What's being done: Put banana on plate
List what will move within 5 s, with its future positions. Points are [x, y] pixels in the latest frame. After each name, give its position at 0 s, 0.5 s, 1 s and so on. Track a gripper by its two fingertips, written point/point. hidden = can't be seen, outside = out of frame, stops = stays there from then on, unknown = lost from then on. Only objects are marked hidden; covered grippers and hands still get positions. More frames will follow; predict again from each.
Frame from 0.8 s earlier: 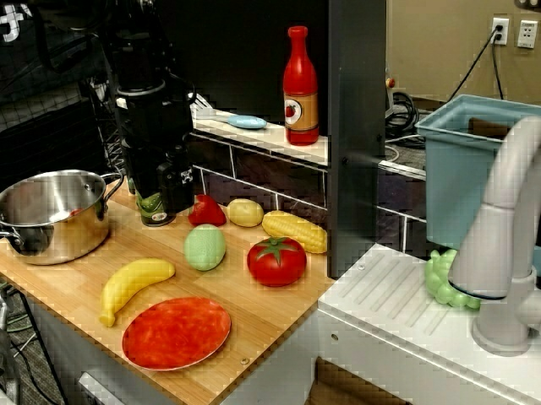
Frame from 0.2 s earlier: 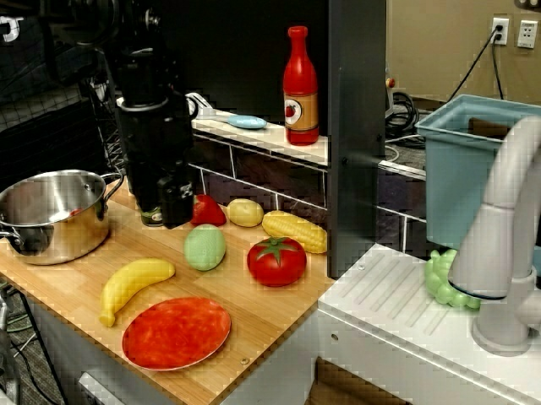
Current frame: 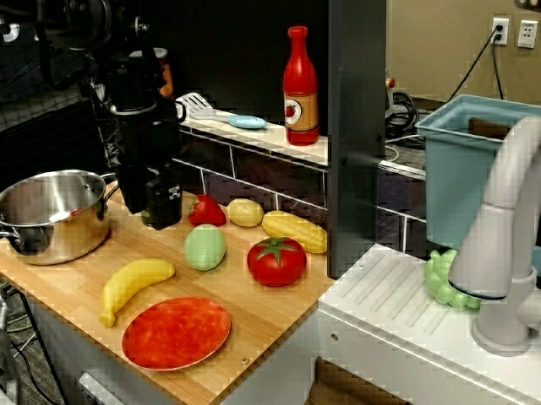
yellow banana: [130, 283] [130, 283] [130, 283] [130, 283] [130, 283] [130, 283] [130, 282] [127, 282] [123, 281] [110, 267] [100, 262]
black robot gripper: [137, 211]/[165, 226] [120, 212]/[147, 227] [119, 219]/[147, 234] [124, 230]/[152, 243] [122, 244]/[150, 259] [118, 256]/[146, 272] [118, 260]/[147, 276] [118, 267]/[145, 282] [116, 269]/[141, 283] [105, 255]/[129, 269] [96, 250]/[121, 264]

